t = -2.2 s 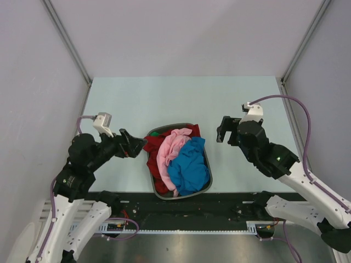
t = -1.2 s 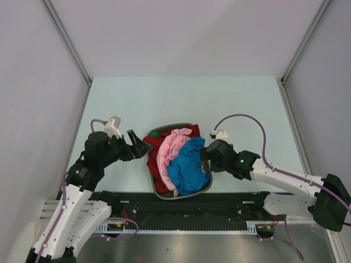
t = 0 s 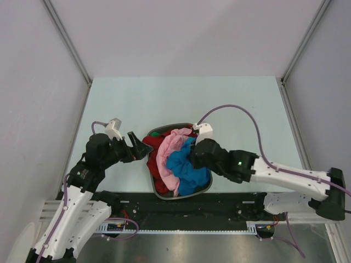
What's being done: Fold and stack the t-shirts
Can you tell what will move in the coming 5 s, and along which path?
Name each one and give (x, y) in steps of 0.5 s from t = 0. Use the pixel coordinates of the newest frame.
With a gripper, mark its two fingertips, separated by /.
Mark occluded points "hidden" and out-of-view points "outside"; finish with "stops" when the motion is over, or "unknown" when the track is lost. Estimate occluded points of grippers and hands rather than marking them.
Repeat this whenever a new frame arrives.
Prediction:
blue t-shirt: (188, 166) (223, 140) (248, 135) (252, 146) stops
grey laundry bin: (179, 162) (179, 162) (179, 162) (179, 162) (178, 160) (171, 148) (142, 123) (117, 115) (97, 111) stops
pink t-shirt: (174, 157) (179, 159) (182, 159) (182, 159) (181, 158) (171, 148) (141, 122) (116, 111) (96, 106) (99, 107) (100, 107)
red t-shirt: (171, 157) (171, 157) (171, 157) (171, 157) (170, 156) (164, 143) (136, 119) (112, 112) (92, 110) stops
green t-shirt: (176, 166) (176, 166) (176, 166) (176, 166) (175, 164) (167, 152) (139, 127) (115, 118) (96, 114) stops
robot's left gripper: (138, 150)/(152, 147) (149, 150)/(161, 149) (176, 149)/(187, 151) (194, 158)/(210, 162) (200, 158)/(215, 161) (198, 161)/(198, 161) (165, 127)/(165, 127) (145, 116)/(146, 116) (106, 111)/(123, 109) (147, 110)/(166, 113) (157, 146)/(175, 148)
robot's right gripper: (188, 156)/(188, 156) (234, 110)/(234, 110) (263, 113)/(268, 115) (248, 117)/(269, 125) (245, 122)/(266, 129) (242, 124)/(263, 131) (234, 122)/(254, 129) (234, 119)/(254, 126) (236, 119)/(255, 126) (225, 134)/(245, 136) (220, 145)/(234, 146)

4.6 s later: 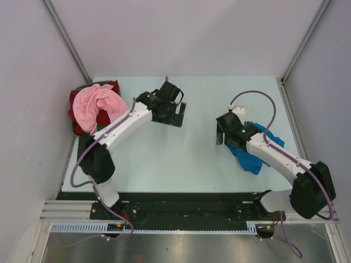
blue t-shirt: (252, 146) (252, 146) (253, 146) (240, 143) (216, 133) (216, 143) (223, 157) (223, 157) (223, 157) (220, 157) (180, 130)
robot's left gripper: (158, 120)/(177, 124) (157, 146)/(175, 148) (160, 144)/(178, 145) (160, 145)/(178, 146) (153, 139)/(171, 140) (151, 141)/(170, 142) (159, 145)/(177, 146) (192, 120)/(203, 122) (191, 138)/(201, 141) (193, 138)/(193, 138) (158, 106)/(158, 106)
robot's right gripper: (224, 140)/(243, 140) (220, 145)/(232, 146) (226, 143)/(234, 144) (228, 141)/(228, 141) (232, 79)/(232, 79) (262, 104)/(281, 110) (237, 117)/(260, 122) (235, 130)/(258, 133) (237, 132)/(259, 135) (241, 135)/(263, 139) (239, 136)/(260, 140)

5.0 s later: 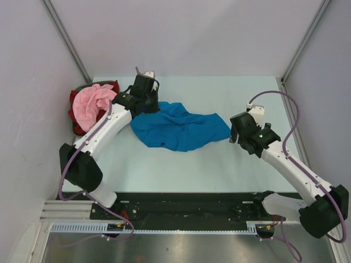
blue t-shirt: (177, 127) (178, 132) (178, 132) (178, 132) (180, 136) (210, 145) (216, 152) stops
robot's left gripper: (158, 109)/(158, 109) (157, 126)/(157, 126) (157, 128)/(157, 128) (157, 130)/(157, 130) (152, 128)/(152, 128) (133, 114)/(141, 113) (155, 147)/(165, 145) (174, 144)/(184, 143) (176, 147)/(185, 146) (169, 150)/(180, 150) (174, 151)/(174, 151)
robot's right gripper: (238, 137)/(259, 141) (223, 135)/(241, 138) (223, 134)/(237, 137) (226, 130)/(226, 130) (235, 126)/(235, 126) (274, 94)/(274, 94) (259, 108)/(259, 108) (256, 113)/(256, 113) (255, 115)/(255, 115) stops

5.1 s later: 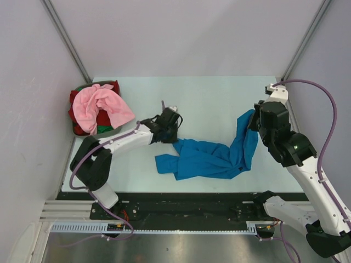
blue t-shirt: (214, 153) (186, 114) (193, 149) (197, 136) (193, 145) (193, 144) (194, 144) (194, 144) (194, 144) (194, 143) (199, 136)
robot's left gripper: (175, 140)/(175, 140) (144, 99)/(144, 99) (138, 116)/(138, 116) (179, 68)/(179, 68) (166, 119)/(184, 120) (180, 149)/(199, 154) (208, 171)/(226, 181) (212, 178)/(229, 190) (216, 178)/(227, 187) (219, 176)/(219, 176) (206, 152)/(206, 152)
robot's right gripper: (253, 115)/(253, 115) (252, 110)/(252, 110) (271, 111)/(271, 111) (260, 78)/(260, 78) (251, 105)/(251, 105) (252, 103)/(252, 103) (257, 107)/(257, 107) (257, 109)/(257, 109) (257, 111)/(257, 111) (257, 111)/(257, 111) (262, 103)/(262, 103)

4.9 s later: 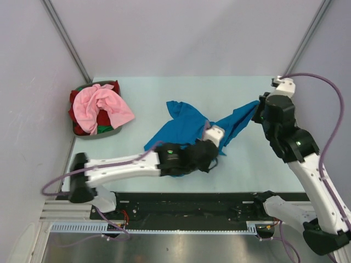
blue t-shirt: (194, 135) (238, 143) (216, 163) (205, 170) (201, 162) (198, 133) (195, 139) stops
robot's left gripper: (210, 158)/(210, 158) (164, 132)/(164, 132) (145, 115)/(145, 115) (165, 137)/(165, 137) (159, 117)/(159, 117) (154, 85)/(154, 85) (127, 90)/(141, 81) (142, 114)/(158, 109) (140, 148)/(157, 142) (143, 152)/(159, 148) (138, 159)/(155, 152)
robot's right gripper: (258, 106)/(258, 106) (313, 103)/(313, 103) (302, 89)/(302, 89) (249, 97)/(249, 97) (245, 93)/(245, 93) (250, 74)/(250, 74) (234, 66)/(251, 73) (224, 86)/(244, 90) (217, 138)/(236, 141) (217, 150)/(235, 153) (225, 156)/(243, 159)

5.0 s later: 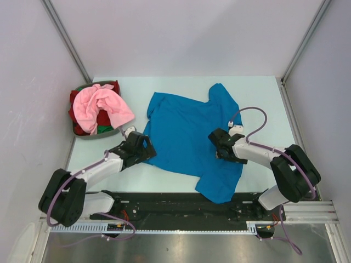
blue t-shirt: (195, 139) (196, 139) (196, 140) (196, 140) (196, 140) (196, 140) (195, 140) (194, 141) (191, 144) stops
robot's left gripper: (138, 160)/(154, 153) (133, 172)/(149, 163) (128, 159)/(145, 149) (107, 134)/(123, 120) (104, 141)/(119, 128) (102, 143)/(116, 130) (100, 144)/(114, 131) (99, 144)/(113, 131) (98, 144)/(112, 131) (111, 137)/(126, 126) (129, 123)/(144, 115)
robot's right gripper: (225, 156)/(243, 160) (233, 159)/(251, 164) (192, 147)/(211, 146) (145, 161)/(159, 152) (126, 170)/(138, 158) (129, 166)/(141, 154) (133, 161)/(137, 156) (134, 163)/(134, 163) (127, 196)/(136, 181) (151, 119)/(171, 110) (222, 90)/(239, 94)

